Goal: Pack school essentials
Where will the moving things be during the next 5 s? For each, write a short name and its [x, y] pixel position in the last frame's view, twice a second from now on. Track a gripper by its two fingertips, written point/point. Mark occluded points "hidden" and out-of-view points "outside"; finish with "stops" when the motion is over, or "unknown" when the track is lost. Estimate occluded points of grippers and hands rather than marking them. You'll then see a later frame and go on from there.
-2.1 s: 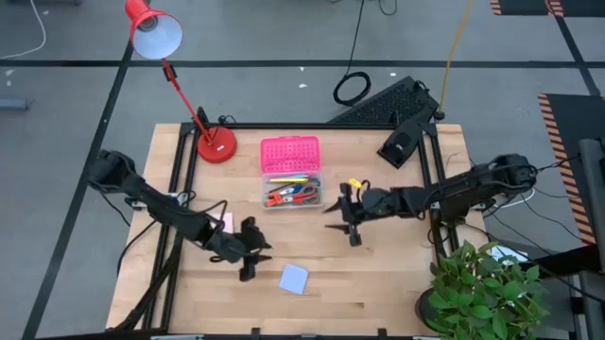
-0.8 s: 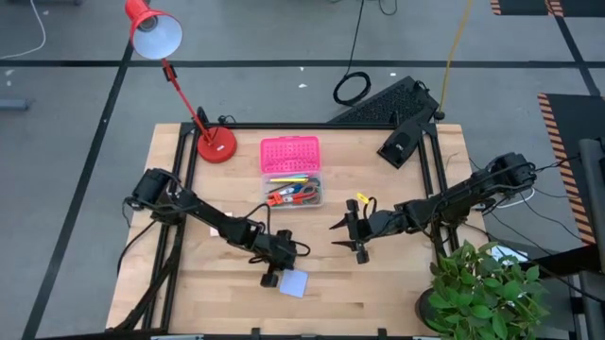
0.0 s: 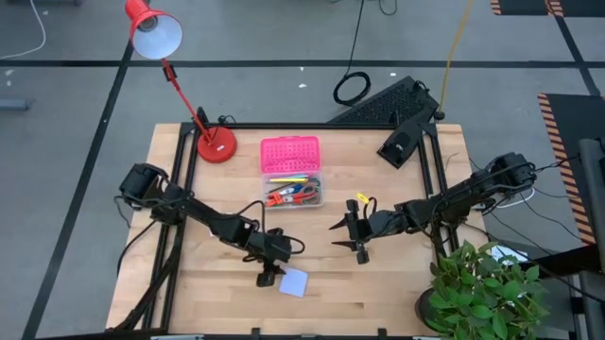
blue sticky note pad: [293, 282] [293, 282] [293, 283] [293, 262] [292, 241] [292, 219] [284, 200] [276, 180] [277, 183] [277, 184] [282, 183]
robot's left gripper: [287, 262]/[285, 273] [288, 264]/[286, 276] [288, 270]/[288, 271] [293, 265]/[293, 265] [292, 250]/[292, 250] [286, 212]/[286, 212] [278, 178]/[278, 178] [279, 172]/[279, 172] [279, 175]/[279, 175] [277, 177]/[277, 177] [284, 176]/[284, 176]

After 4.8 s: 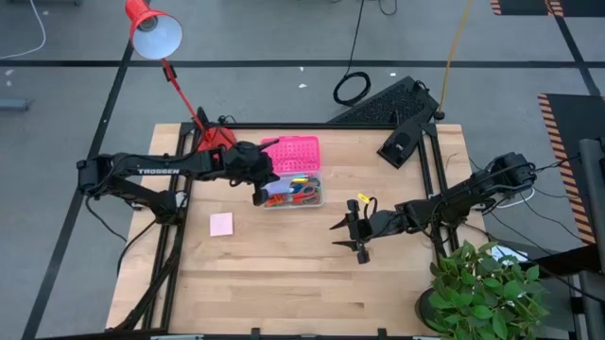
blue sticky note pad: [276, 186] [290, 179] [292, 185] stops
robot's left gripper: [278, 179]/[278, 179] [292, 168]/[292, 168] [305, 170]/[305, 170] [285, 183]/[286, 188] [278, 184]/[279, 189] [280, 187]/[280, 192] [287, 190]/[288, 195] [290, 184]/[291, 191] [286, 175]/[288, 187] [287, 180]/[287, 185] [286, 182]/[287, 183]

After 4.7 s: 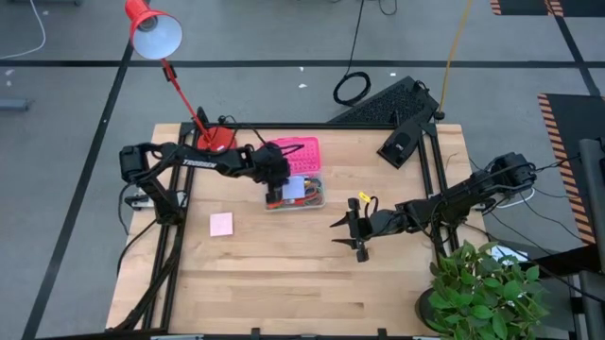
pink sticky note pad: [221, 224] [221, 224] [221, 224] [221, 224] [221, 224] [223, 223] [232, 222] [231, 231] [258, 245] [267, 249] [271, 252]
robot's left gripper: [287, 182]/[287, 184] [276, 194]/[276, 196] [232, 219]/[234, 224] [211, 221]/[211, 221] [214, 223]/[219, 230] [209, 229]/[215, 239] [222, 229]/[224, 241] [228, 210]/[232, 221] [248, 232]/[248, 233] [255, 244]/[255, 248] [259, 242]/[258, 250]
robot's right gripper: [331, 239]/[330, 227] [332, 239]/[330, 227] [329, 239]/[327, 226] [327, 238]/[326, 225] [326, 233]/[325, 221] [326, 233]/[325, 220] [325, 232]/[325, 220] [326, 233]/[325, 220] [323, 234]/[322, 222] [289, 254]/[288, 242] [285, 255]/[283, 243]

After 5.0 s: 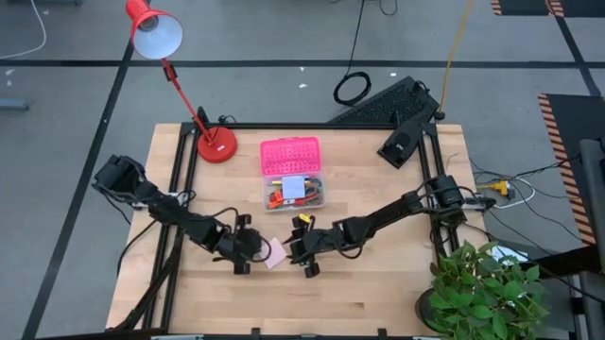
pink sticky note pad: [271, 252] [274, 247] [277, 243] [281, 242] [283, 243] [284, 242] stops
robot's left gripper: [259, 242]/[258, 250] [267, 238]/[269, 246] [271, 239]/[272, 247] stops
robot's right gripper: [285, 255]/[283, 243] [289, 257]/[285, 246] [287, 258]/[283, 247] [286, 260]/[282, 249] [291, 261]/[287, 252] [292, 258]/[288, 250] [291, 252]/[287, 245] [289, 252]/[286, 245] [289, 252]/[286, 245] [288, 248]/[285, 241] [289, 243]/[286, 236]

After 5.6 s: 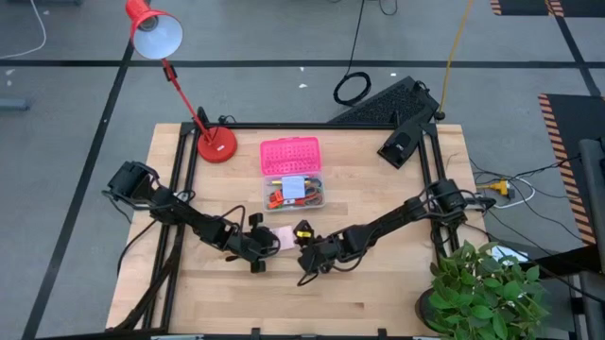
robot's right gripper: [299, 249]/[294, 241] [297, 250]/[291, 241] [294, 255]/[288, 245] [293, 254]/[287, 245] [291, 253]/[285, 245] [285, 254]/[281, 244] [285, 255]/[283, 244] [290, 242]/[287, 232] [290, 243]/[286, 236] [289, 245]/[287, 242] [288, 245]/[288, 243]

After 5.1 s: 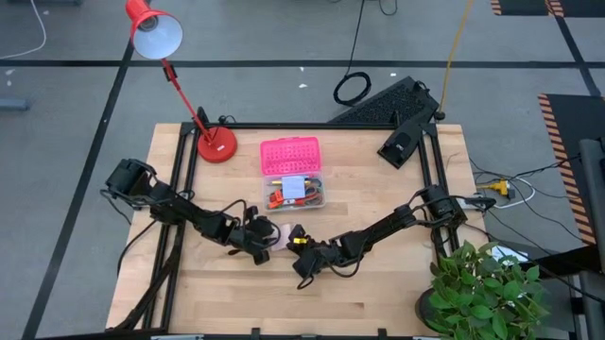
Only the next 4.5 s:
robot's left gripper: [269, 232]/[271, 240] [269, 229]/[272, 241] [277, 231]/[278, 250] [276, 227]/[278, 239] [278, 235]/[278, 236] stops
robot's right gripper: [288, 245]/[288, 243] [288, 244]/[288, 244] [287, 242]/[287, 242] [286, 237]/[286, 236] [290, 240]/[289, 233] [294, 242]/[293, 226] [290, 238]/[289, 232] [292, 239]/[291, 229] [292, 238]/[291, 231] [292, 235]/[292, 235]

